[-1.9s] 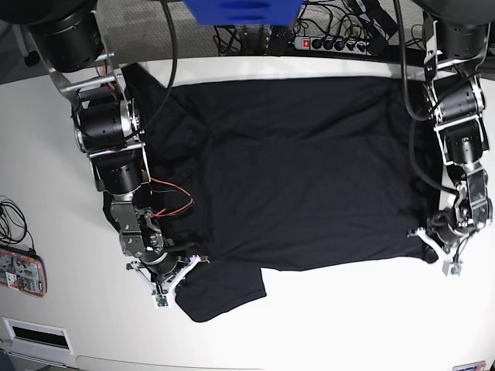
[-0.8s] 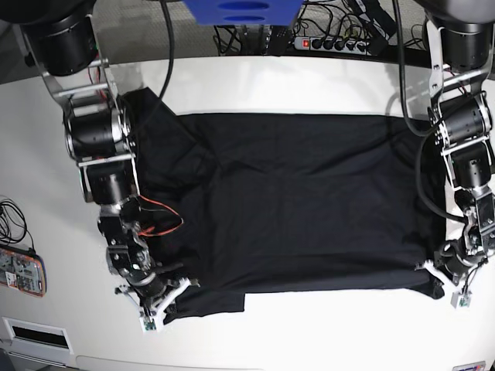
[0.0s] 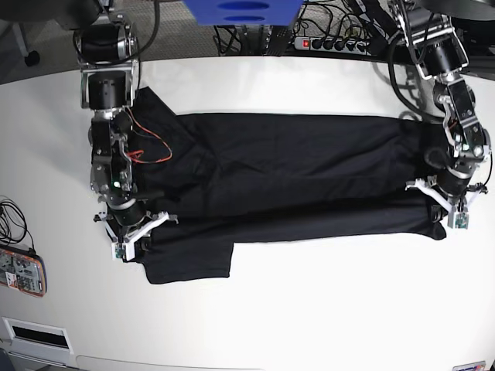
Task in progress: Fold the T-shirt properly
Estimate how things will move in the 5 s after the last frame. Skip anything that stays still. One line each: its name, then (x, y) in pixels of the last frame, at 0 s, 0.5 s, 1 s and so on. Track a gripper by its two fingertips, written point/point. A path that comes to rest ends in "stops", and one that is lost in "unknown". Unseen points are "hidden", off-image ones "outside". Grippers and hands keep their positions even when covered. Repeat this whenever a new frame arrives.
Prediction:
black T-shirt: (275, 182) (271, 173) (261, 170) (258, 166) (254, 162) (254, 161) (254, 161) (253, 162) (250, 166) stops
robot's left gripper: (439, 225)/(437, 225) (440, 214)/(439, 214) (449, 186)/(447, 186) (445, 173)/(443, 173) (439, 162)/(437, 162) (443, 149)/(435, 148) (462, 152)/(431, 149) (465, 186)/(432, 183) (418, 202)/(390, 199) (430, 206)/(400, 202) (473, 219)/(446, 219)
robot's right gripper: (143, 237)/(141, 237) (133, 224)/(132, 224) (112, 222)/(110, 222) (118, 187)/(117, 187) (121, 166)/(119, 166) (130, 159)/(106, 162) (130, 165)/(103, 168) (130, 158)/(103, 161) (142, 170)/(115, 174) (143, 169)/(115, 173) (171, 167)/(144, 175)

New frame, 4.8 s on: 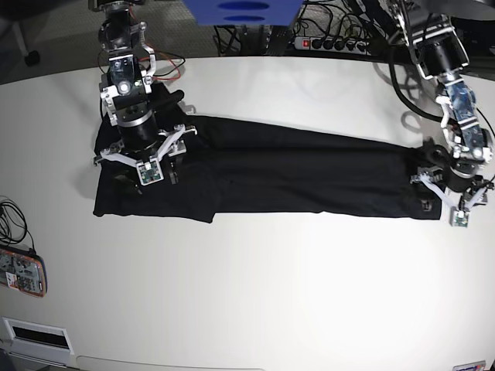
black T-shirt: (247, 168) (247, 168) (247, 167) (273, 169) (301, 171) (277, 169) (268, 169) (271, 169) (272, 170) stops
robot's left gripper: (457, 217)/(427, 214) (458, 185)/(435, 183) (424, 194)/(402, 194) (425, 197)/(423, 197) (462, 210)/(460, 210) (376, 221)/(374, 220) (369, 218)/(355, 216) (344, 215)/(308, 201) (387, 255)/(340, 234) (461, 219)/(414, 211) (467, 216)/(420, 209)
robot's right gripper: (159, 175)/(131, 182) (171, 169)/(143, 177) (172, 169)/(144, 177) (172, 169)/(144, 177) (172, 169)/(144, 176) (172, 168)/(144, 176) (172, 168)/(144, 176) (179, 168)/(151, 174) (163, 167)/(144, 160) (176, 157)/(159, 149) (229, 142)/(212, 140)

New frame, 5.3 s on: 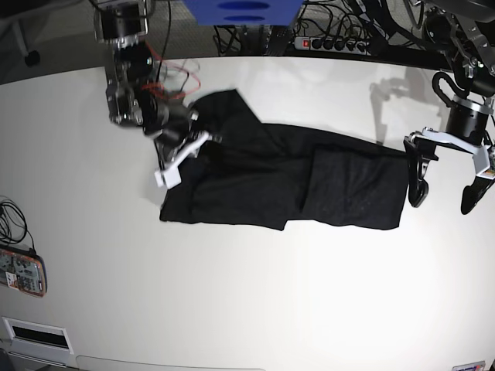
black T-shirt: (275, 171) (221, 196) (236, 193) (255, 188) (265, 186) (268, 184) stops
robot's left gripper: (467, 215)/(420, 208) (464, 210)/(416, 202) (461, 209)/(412, 201) (461, 209)/(412, 201) (446, 211)/(397, 200) (446, 211)/(398, 200) (449, 210)/(400, 199) (458, 198)/(409, 190) (453, 194)/(404, 188) stops
robot's right gripper: (213, 152)/(212, 152) (135, 194)/(134, 194) (165, 198)/(163, 198) (228, 177)/(227, 178) (246, 178)/(244, 179) (304, 167)/(280, 190) (311, 185)/(277, 206) (248, 193)/(212, 206) (235, 186)/(202, 200) (286, 191)/(257, 211) (328, 205)/(301, 228)

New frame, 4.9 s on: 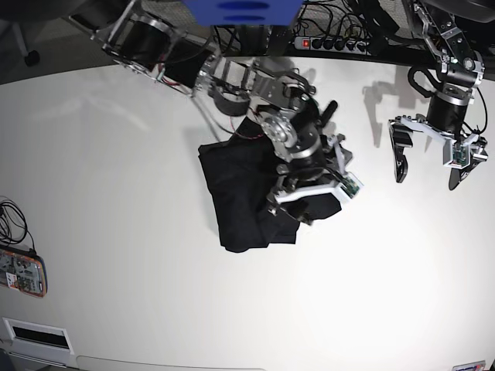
black T-shirt: (268, 182) (268, 182) (268, 181) (267, 180) (266, 185) (266, 187) (267, 184) (268, 183) (269, 183) (264, 180) (263, 170)
robot's left gripper: (453, 192)/(404, 185) (452, 187)/(403, 181) (446, 190)/(397, 182) (445, 189)/(397, 181) (445, 189)/(397, 182) (446, 190)/(398, 182) (361, 178)/(314, 159) (323, 151)/(280, 130) (324, 168)/(284, 148) (343, 184)/(303, 163) (357, 209)/(318, 190)
robot's right gripper: (314, 194)/(286, 217) (323, 233)/(289, 255) (241, 219)/(207, 233) (227, 198)/(198, 213) (241, 206)/(212, 221) (290, 224)/(259, 241) (249, 237)/(217, 250) (235, 263)/(204, 274) (245, 247)/(217, 260) (220, 222)/(192, 236) (214, 184)/(185, 199)

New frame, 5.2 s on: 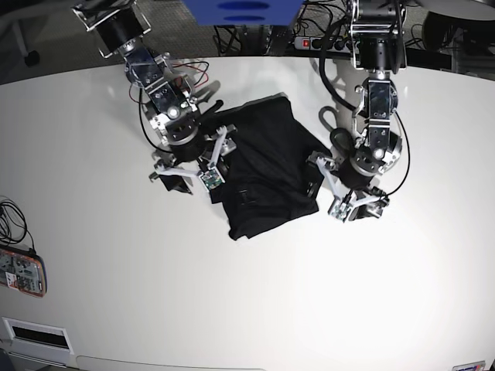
black T-shirt: (264, 165) (261, 176) (264, 178) stops
robot's left gripper: (350, 221)/(312, 201) (340, 251)/(302, 229) (363, 272)/(320, 247) (380, 216)/(334, 191) (423, 167)/(366, 153) (406, 136)/(352, 121) (352, 86)/(305, 57) (326, 35)/(289, 8) (315, 28)/(284, 11) (327, 11)/outside (327, 16)/outside
robot's right gripper: (210, 170)/(181, 185) (217, 162)/(186, 178) (207, 198)/(172, 212) (173, 200)/(135, 210) (141, 177)/(101, 187) (133, 128)/(94, 138) (111, 83)/(74, 94) (115, 11)/(84, 23) (141, 22)/(114, 33) outside outside

